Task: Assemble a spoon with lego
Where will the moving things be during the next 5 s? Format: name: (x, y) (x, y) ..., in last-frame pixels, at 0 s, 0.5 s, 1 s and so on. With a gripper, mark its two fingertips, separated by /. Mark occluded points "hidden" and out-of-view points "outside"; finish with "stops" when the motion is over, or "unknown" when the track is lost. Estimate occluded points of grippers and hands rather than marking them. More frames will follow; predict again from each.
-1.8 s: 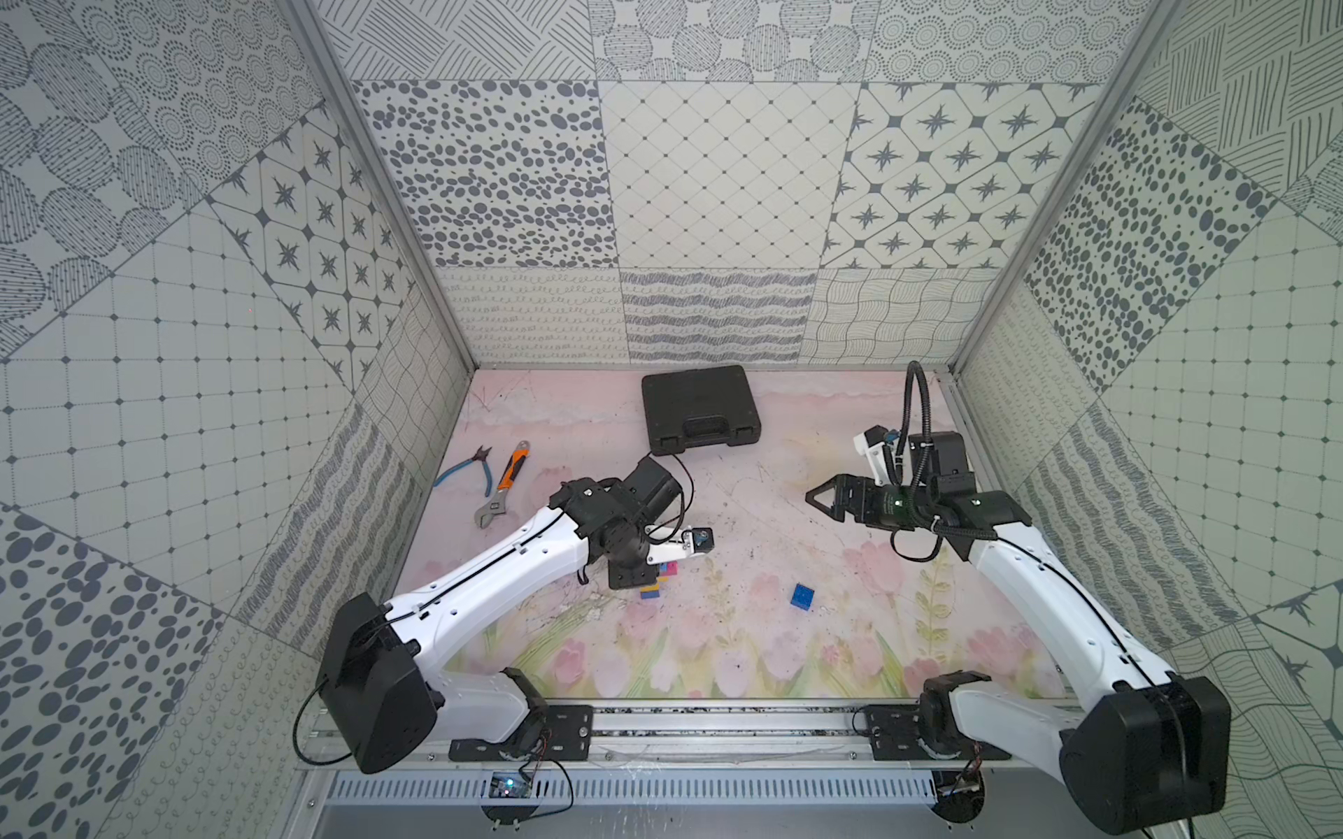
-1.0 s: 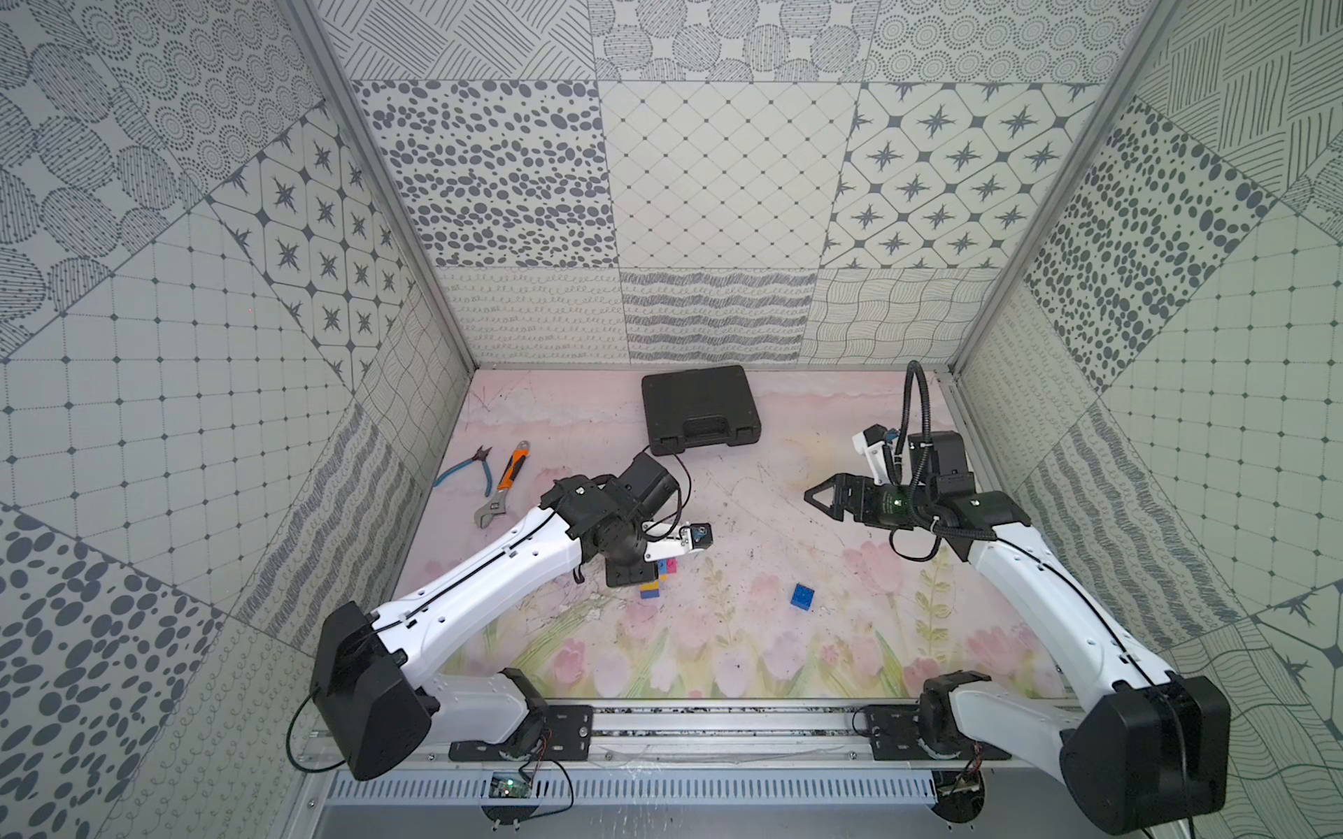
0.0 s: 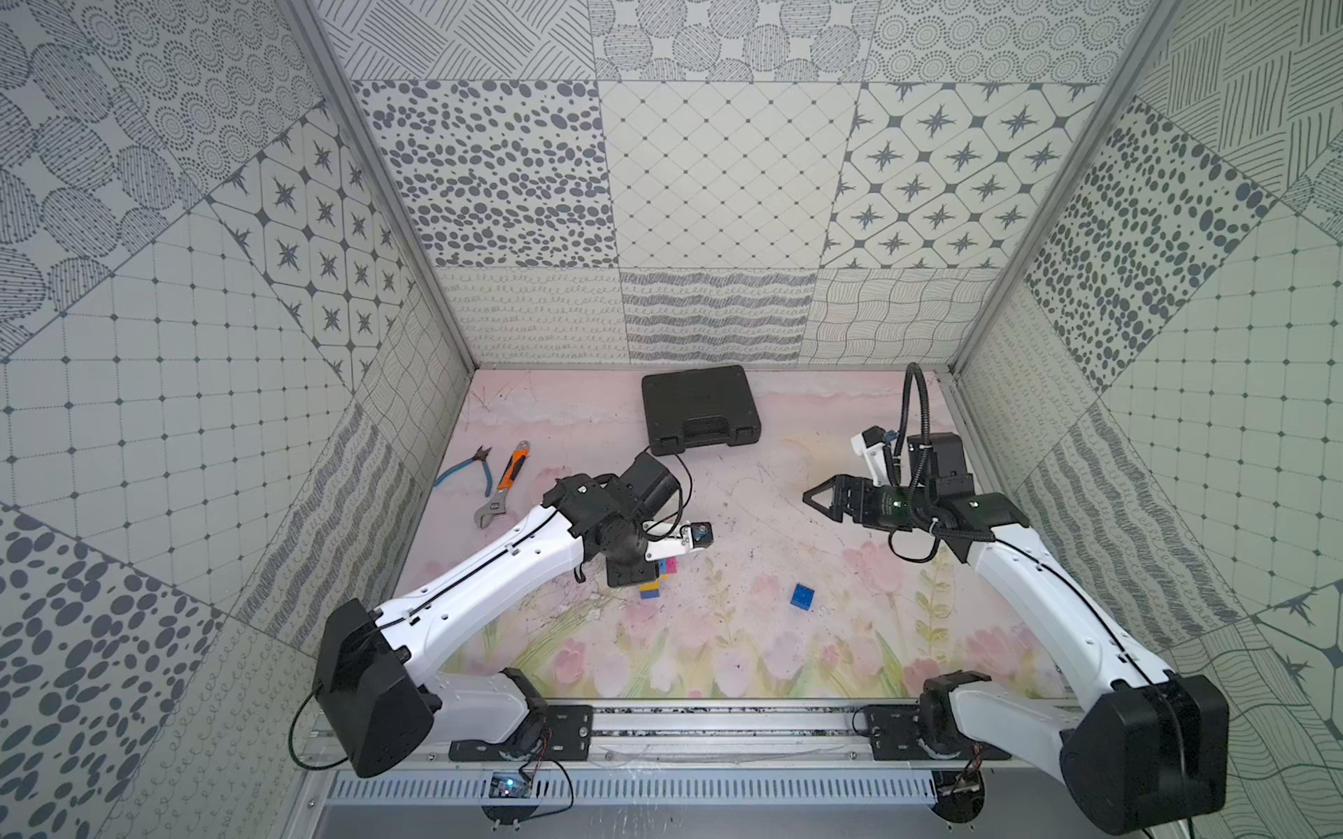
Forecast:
robot's left gripper: (644, 547)/(646, 575) (646, 552)/(647, 568) (646, 549)/(648, 567) (644, 552)/(645, 569) (644, 549)/(645, 567) (646, 550)/(647, 567) (648, 552)/(649, 569) (648, 542)/(651, 573) (644, 496)/(658, 546) (583, 502)/(629, 524) (563, 518)/(612, 525)
robot's right gripper: (804, 497)/(837, 506) (803, 499)/(837, 508) (803, 498)/(837, 507) (803, 499)/(837, 508) (803, 502)/(837, 510) (803, 502)/(836, 510) (803, 504)/(836, 512) (802, 505)/(836, 513) (799, 520)/(840, 527) (793, 580)/(839, 587) (793, 588)/(824, 596)

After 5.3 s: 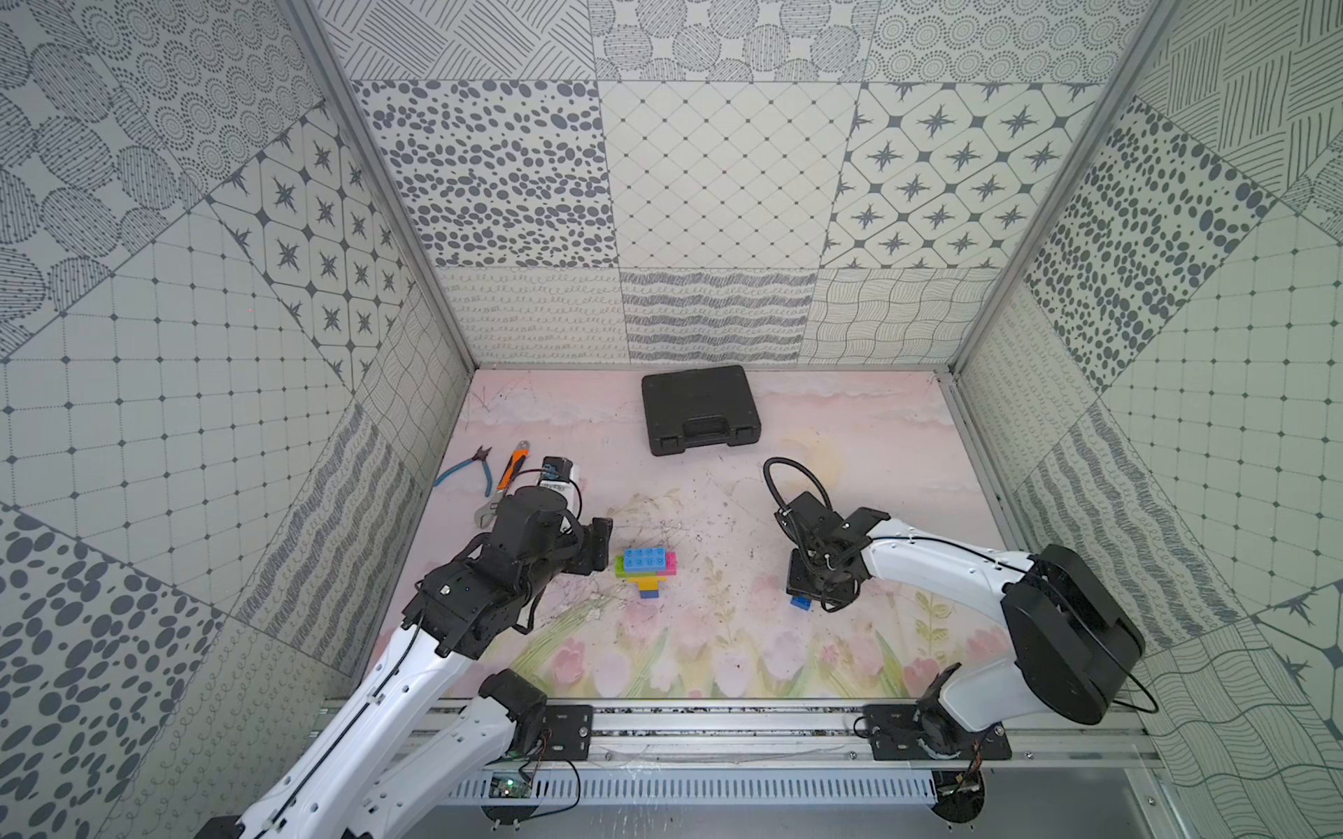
small dark blue lego brick: (802, 598) (803, 597) (795, 575) hidden hidden hidden (646, 552) (646, 554) (646, 554) hidden hidden
robot's left gripper: (560, 518)/(609, 523) (559, 518)/(608, 522) (555, 523)/(605, 524) (548, 550)/(593, 532) (554, 579)/(592, 555) (555, 605)/(588, 577) (559, 611)/(589, 582) (560, 611)/(589, 582) (560, 610)/(589, 581) (556, 615)/(583, 583) (553, 620)/(578, 587)
robot's right gripper: (792, 588)/(821, 595) (794, 592)/(812, 597) (783, 563)/(801, 563) (728, 509)/(741, 499) (662, 541)/(669, 523) (647, 558)/(651, 539) (641, 560)/(645, 541) stops

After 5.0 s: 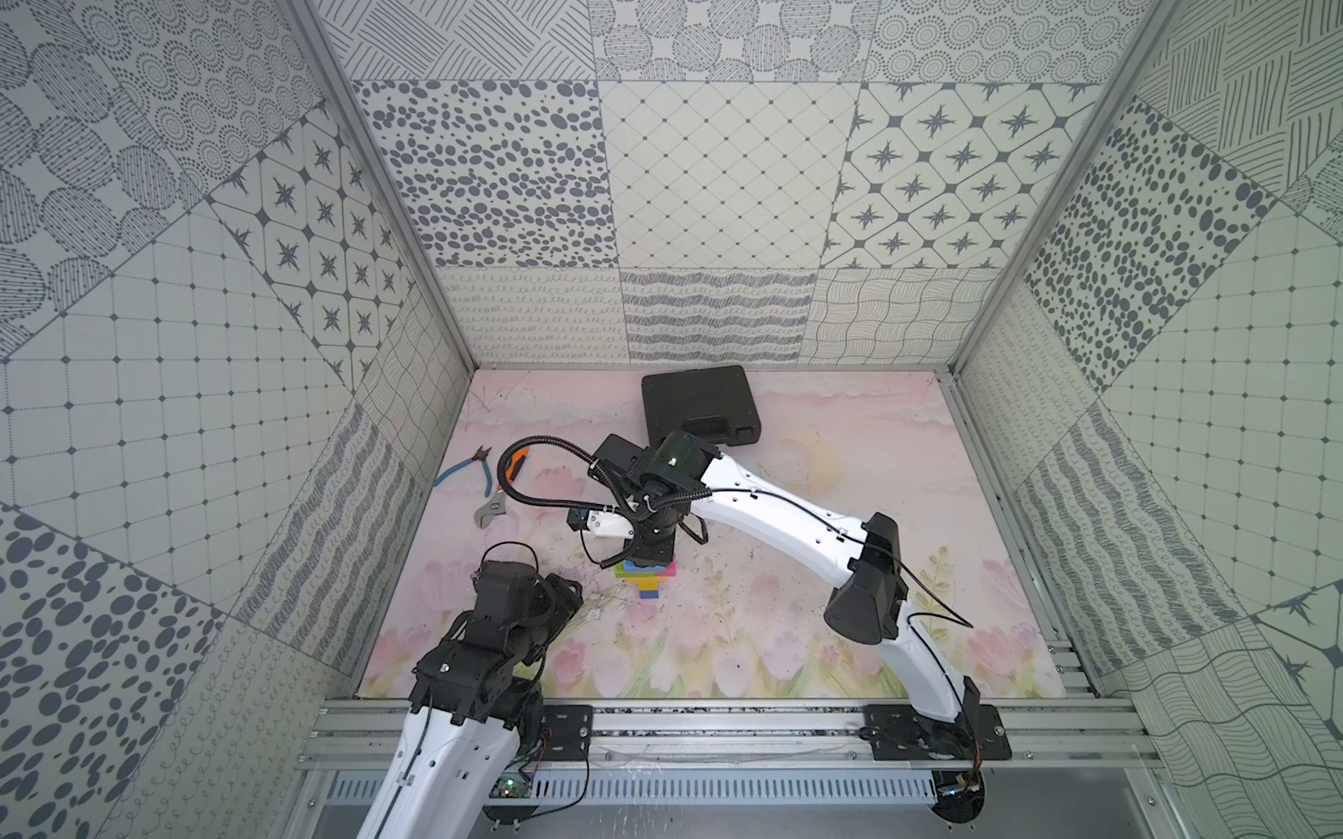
robot's left gripper: (553, 620)/(578, 587) (553, 619)/(577, 586) (553, 618)/(577, 585) (553, 617)/(577, 584) (553, 617)/(578, 584) (552, 615)/(578, 581) (537, 605)/(573, 564) (499, 546)/(550, 519) (513, 525)/(564, 516) (517, 496)/(567, 489) (525, 492)/(574, 488)
robot's right gripper: (639, 566)/(641, 547) (639, 565)/(641, 546) (640, 565)/(641, 546) (638, 569)/(639, 549) (637, 568)/(638, 549) (637, 577)/(640, 541) (645, 520)/(664, 468) (876, 474)/(931, 481) (885, 485)/(939, 496) (872, 471)/(922, 479) (858, 474)/(907, 476)

